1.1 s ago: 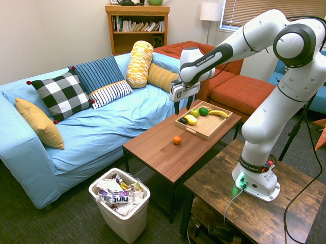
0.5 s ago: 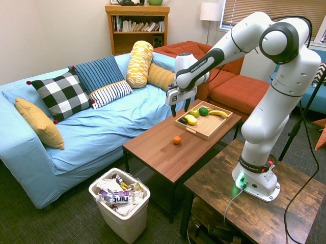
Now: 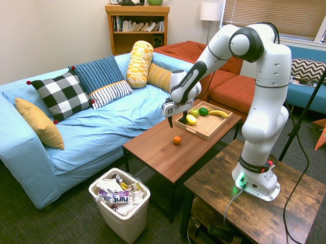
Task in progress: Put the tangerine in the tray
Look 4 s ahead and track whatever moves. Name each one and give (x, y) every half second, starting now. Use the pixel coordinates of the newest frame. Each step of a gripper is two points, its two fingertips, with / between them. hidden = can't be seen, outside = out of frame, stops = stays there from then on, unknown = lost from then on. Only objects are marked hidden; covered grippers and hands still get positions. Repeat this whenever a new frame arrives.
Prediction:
orange tangerine: (177, 140) (177, 140) (177, 140) (177, 140) (178, 140) (186, 124) (202, 113) (209, 114) (208, 119)
robot gripper: (172, 128)/(183, 123) (173, 135)/(184, 130) (174, 141)/(185, 137) (174, 142)/(183, 138) (174, 142)/(182, 139) (182, 126)/(189, 123) (199, 114)/(206, 112) (206, 115)/(213, 113) (205, 121)/(212, 119)

